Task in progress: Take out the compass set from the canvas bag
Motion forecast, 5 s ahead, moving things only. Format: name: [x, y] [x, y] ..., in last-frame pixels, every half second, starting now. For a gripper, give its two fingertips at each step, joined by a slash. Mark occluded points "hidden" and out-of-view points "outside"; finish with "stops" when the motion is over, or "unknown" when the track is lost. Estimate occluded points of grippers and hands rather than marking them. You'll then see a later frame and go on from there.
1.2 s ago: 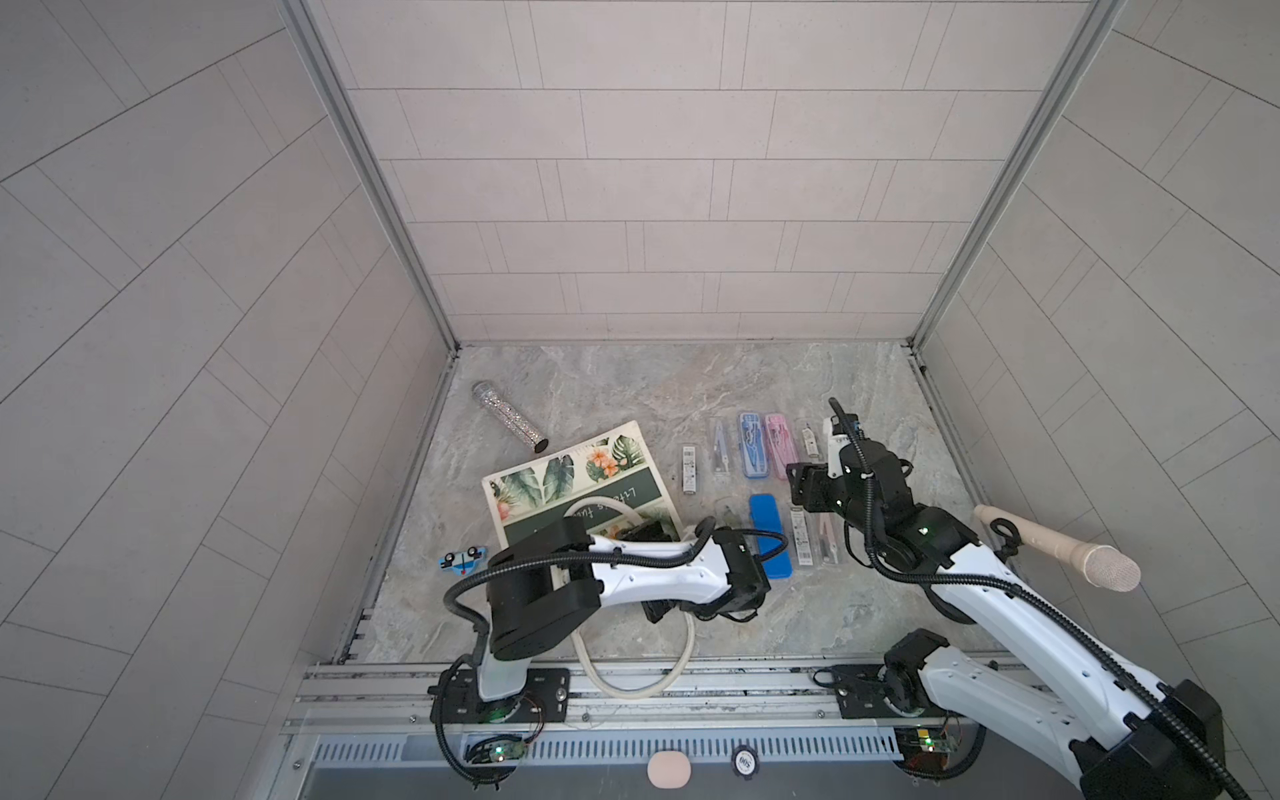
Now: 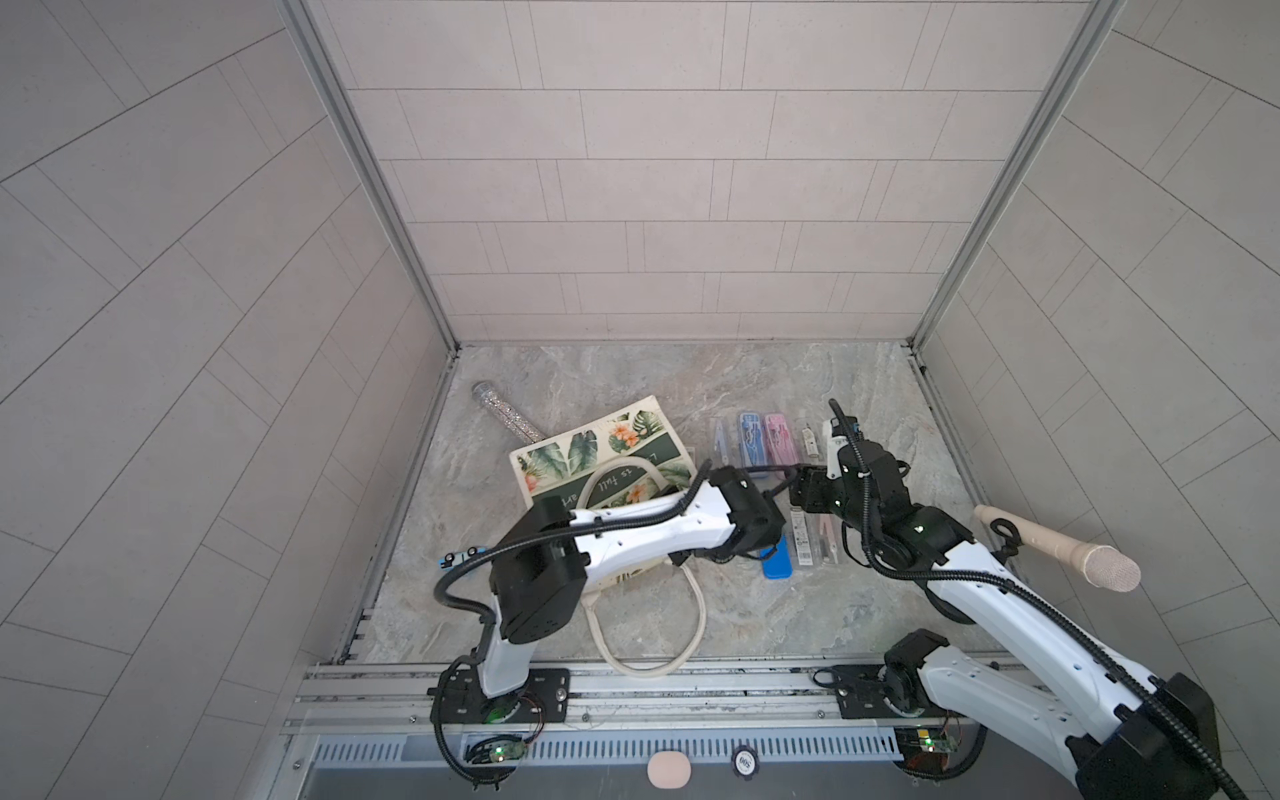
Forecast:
cream canvas bag with floral print: [610, 492] [610, 478] [612, 464] [621, 456] [640, 436] [622, 414] [610, 427] [606, 452] stops
left gripper: [676, 552]/[684, 544] [640, 491]/[648, 483] [612, 441]/[619, 433] [610, 435]/[616, 427] [596, 424]/[602, 416] [574, 406]/[580, 398] [569, 399]/[574, 389] [573, 396]/[571, 379] [565, 396]/[559, 372] [544, 461]/[535, 433] [544, 498]/[534, 468]
right gripper: [792, 502]/[790, 470] [775, 523]/[754, 489] [755, 531]/[722, 498] [718, 488]/[700, 469] [690, 440]/[684, 430] [650, 400]/[646, 392] [637, 412]/[631, 405] [639, 429]/[629, 419] [681, 412]/[665, 396] [791, 481]/[783, 455] [837, 495]/[835, 467]

